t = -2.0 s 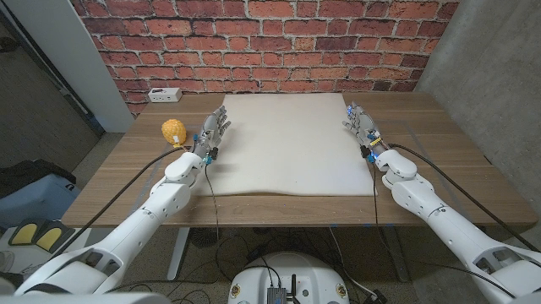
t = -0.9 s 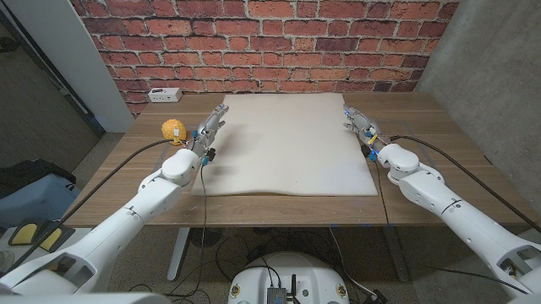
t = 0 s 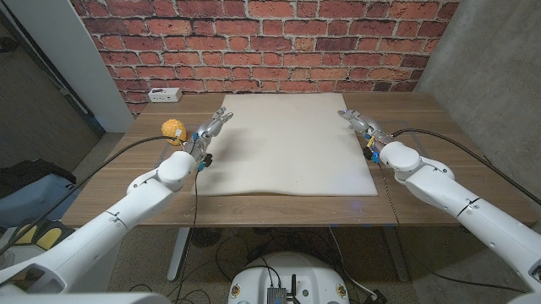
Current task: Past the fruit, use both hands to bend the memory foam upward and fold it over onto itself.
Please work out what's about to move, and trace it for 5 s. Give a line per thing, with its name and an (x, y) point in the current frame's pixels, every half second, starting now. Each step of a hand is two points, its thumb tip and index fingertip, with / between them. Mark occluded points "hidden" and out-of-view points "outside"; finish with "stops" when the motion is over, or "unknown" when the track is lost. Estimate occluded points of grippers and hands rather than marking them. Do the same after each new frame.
left robot hand: (232, 114)/(225, 108) (235, 118)/(227, 110) (235, 123)/(227, 113) (236, 128)/(226, 116) (235, 134)/(226, 121) (235, 142)/(226, 128) (235, 154)/(226, 135) (232, 167)/(225, 141) (226, 176)/(223, 147) (222, 182)/(220, 152) (217, 188)/(218, 156)
right robot hand: (338, 112)/(345, 109) (335, 116)/(344, 111) (334, 121)/(344, 115) (334, 126)/(344, 119) (336, 133)/(346, 124) (336, 140)/(347, 130) (336, 148)/(346, 137) (334, 158)/(345, 143) (332, 166)/(344, 148) (331, 174)/(342, 153) (330, 183)/(339, 159)

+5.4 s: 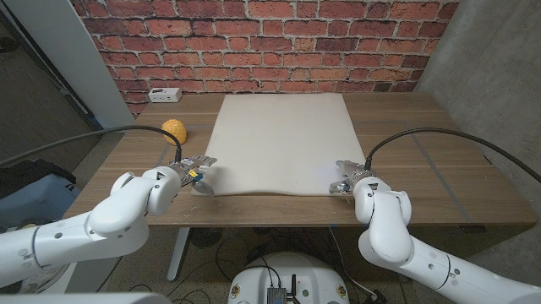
cream memory foam sheet: (284, 146) (284, 146) (284, 146) (284, 145) (283, 144) (282, 144) (282, 140) (282, 136) (284, 130) stops
left robot hand: (213, 193)/(216, 160) (213, 193)/(216, 159) (212, 193)/(216, 158) (213, 191)/(217, 157) (215, 190)/(217, 156) (216, 188)/(218, 155) (213, 190)/(217, 157) (210, 193)/(216, 160) (195, 159)/(197, 140) (193, 147)/(190, 132) (195, 138)/(193, 127)
right robot hand: (330, 189)/(336, 163) (335, 189)/(340, 165) (340, 189)/(344, 166) (340, 187)/(344, 165) (338, 183)/(343, 163) (336, 180)/(341, 161) (335, 174)/(341, 159) (334, 168)/(340, 157) (333, 169)/(339, 157) (335, 168)/(341, 157) (341, 172)/(343, 155)

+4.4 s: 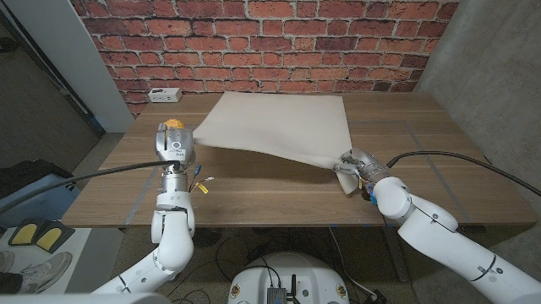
cream memory foam sheet: (283, 127) (282, 127) (282, 127) (286, 134) (284, 127) (287, 129) (292, 134) (293, 136) (293, 139) (293, 142) (293, 144)
left robot hand: (192, 149)/(189, 133) (195, 139)/(193, 127) (196, 136)/(194, 127) (200, 133)/(200, 124) (200, 139)/(200, 127) (194, 144)/(192, 130) (194, 149)/(194, 133) (194, 156)/(194, 140) (191, 159)/(191, 143) (190, 160)/(190, 143) (185, 154)/(185, 136)
right robot hand: (334, 168)/(341, 157) (341, 170)/(343, 156) (338, 179)/(343, 152) (340, 200)/(345, 176) (345, 177)/(348, 160) (348, 160)/(351, 144) (361, 159)/(363, 142) (377, 162)/(380, 146) (391, 164)/(393, 148) (401, 160)/(404, 143) (410, 158)/(417, 141)

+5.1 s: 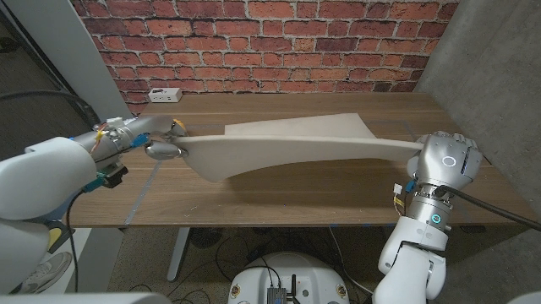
cream memory foam sheet: (293, 144) (293, 138) (293, 131) (291, 125) (289, 121) (289, 117) (290, 114) (289, 112) (287, 112) (283, 110) (281, 107)
left robot hand: (184, 152)/(183, 134) (188, 137)/(188, 119) (193, 121)/(193, 104) (200, 115)/(199, 96) (208, 110)/(205, 91) (214, 107)/(209, 89) (219, 104)/(212, 86) (221, 105)/(214, 86) (218, 106)/(211, 87) (215, 103)/(208, 86) (213, 98)/(204, 82)
right robot hand: (413, 158)/(420, 140) (403, 145)/(409, 127) (393, 132)/(398, 114) (380, 120)/(384, 103) (371, 109)/(374, 92) (366, 102)/(370, 85) (362, 95)/(367, 78) (358, 90)/(361, 74) (352, 87)/(354, 71) (347, 84)/(348, 67) (344, 80)/(347, 64)

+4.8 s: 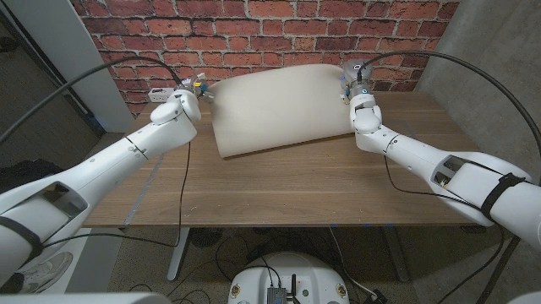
cream memory foam sheet: (281, 108) (282, 106) (283, 103) (285, 101) (288, 100) (291, 99) (291, 101) (290, 104) (290, 106) (291, 109) (290, 111)
left robot hand: (213, 99)/(205, 84) (213, 96)/(203, 80) (214, 92)/(201, 77) (215, 89)/(200, 75) (216, 85)/(200, 73) (217, 80)/(200, 72) (219, 79)/(201, 70) (219, 78)/(200, 70) (227, 68)/(203, 64) (232, 68)/(206, 61) (231, 74)/(208, 57)
right robot hand: (343, 81)/(345, 65) (345, 78)/(350, 62) (346, 74)/(355, 59) (341, 76)/(350, 63) (330, 84)/(337, 71) (319, 91)/(325, 79) (305, 104)/(307, 92) (305, 111)/(304, 97) (303, 113)/(303, 99) (301, 117)/(301, 103) (299, 118)/(300, 106)

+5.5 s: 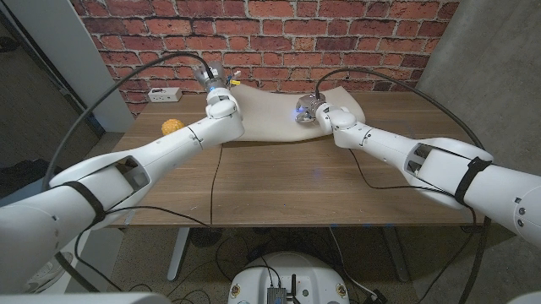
left robot hand: (238, 78)/(220, 63) (255, 99)/(240, 81) (263, 112)/(247, 93) (266, 127)/(252, 105) (263, 140)/(251, 114) (253, 142)/(239, 114) (247, 143)/(227, 115) (241, 146)/(228, 123) (236, 140)/(223, 121) (233, 123)/(225, 104) (231, 112)/(227, 93)

